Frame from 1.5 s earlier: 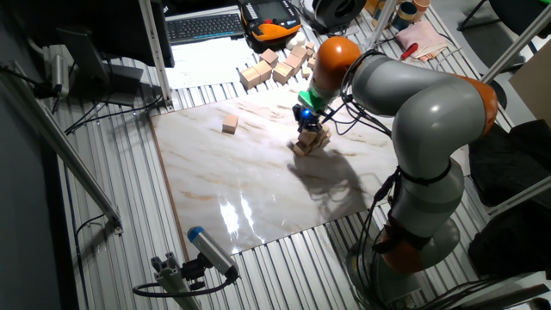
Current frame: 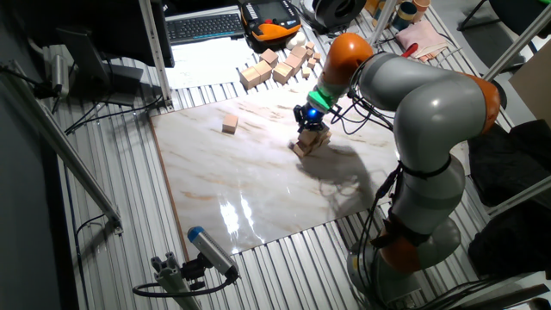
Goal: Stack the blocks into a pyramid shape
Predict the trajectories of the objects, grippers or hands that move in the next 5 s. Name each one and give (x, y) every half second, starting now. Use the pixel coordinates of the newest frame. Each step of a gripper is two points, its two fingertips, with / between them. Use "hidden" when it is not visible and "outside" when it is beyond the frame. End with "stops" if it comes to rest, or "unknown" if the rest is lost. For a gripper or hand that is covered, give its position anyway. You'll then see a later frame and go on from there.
gripper: (299, 130)/(299, 130) (286, 130)/(286, 130) (281, 132)/(281, 132) (283, 132)/(283, 132) (283, 132)/(283, 132) (283, 132)/(283, 132) (272, 127)/(272, 127) (257, 122)/(257, 122) (247, 120)/(249, 122) stops

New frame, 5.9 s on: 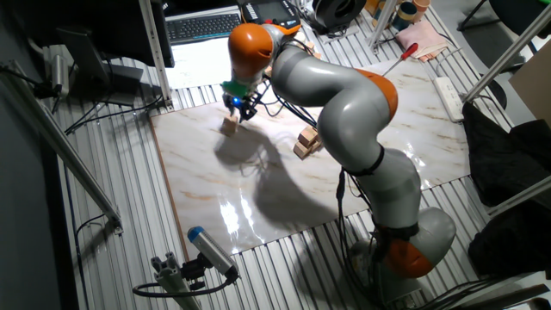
wooden cube block: (230, 124) (230, 124) (230, 124) (230, 124) (230, 124) (229, 123) (230, 121) (238, 114) (249, 111) (256, 108) (262, 105)
gripper: (234, 116)/(241, 120) (225, 111)/(238, 120) (221, 110)/(240, 120) (220, 112)/(240, 121) (221, 116)/(237, 123) (221, 117)/(237, 123) (224, 118)/(235, 121) (231, 112)/(243, 115) (246, 107)/(259, 109) (260, 99)/(272, 102) (263, 97)/(274, 102)

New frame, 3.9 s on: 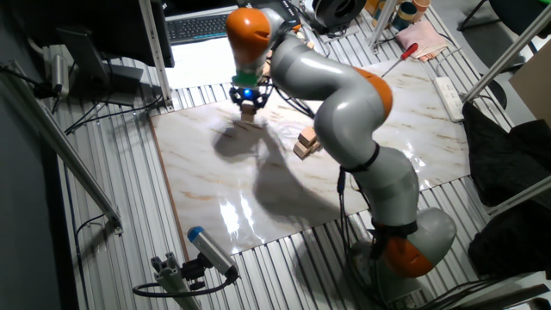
wooden cube block: (248, 112) (255, 109) (261, 106) (268, 102) (277, 101) (286, 99) (291, 98) (287, 98) (294, 100) (305, 100) (310, 102)
gripper: (243, 108)/(255, 111) (257, 100)/(270, 103) (263, 97)/(275, 102) (264, 97)/(275, 103) (277, 98)/(289, 103) (291, 93)/(303, 98) (282, 92)/(293, 99) (283, 91)/(292, 99) (289, 92)/(299, 100) (301, 94)/(312, 101) (301, 92)/(312, 100)

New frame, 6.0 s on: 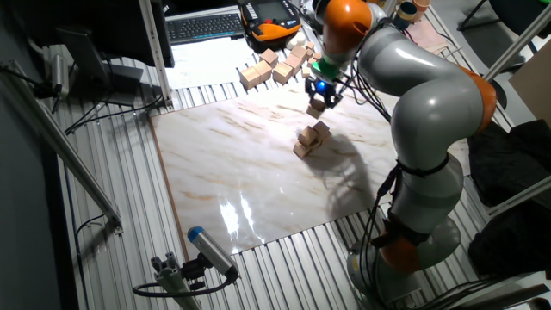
wooden cube block: (316, 108) (318, 113) (316, 116) (315, 117) (317, 118) (319, 122) (318, 125) stops
gripper: (310, 101)/(321, 108) (313, 108)/(324, 115) (311, 111)/(322, 117) (311, 110)/(321, 118) (312, 111)/(322, 118) (317, 114)/(327, 122) (314, 119)/(324, 126) stops

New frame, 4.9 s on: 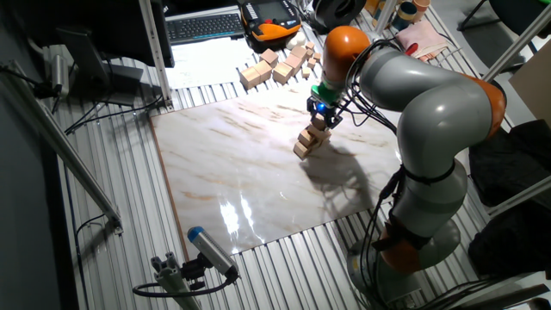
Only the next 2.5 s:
gripper: (313, 120)/(323, 128) (311, 118)/(325, 129) (313, 111)/(329, 121) (323, 105)/(334, 110) (330, 108)/(333, 109) (329, 111)/(329, 111)

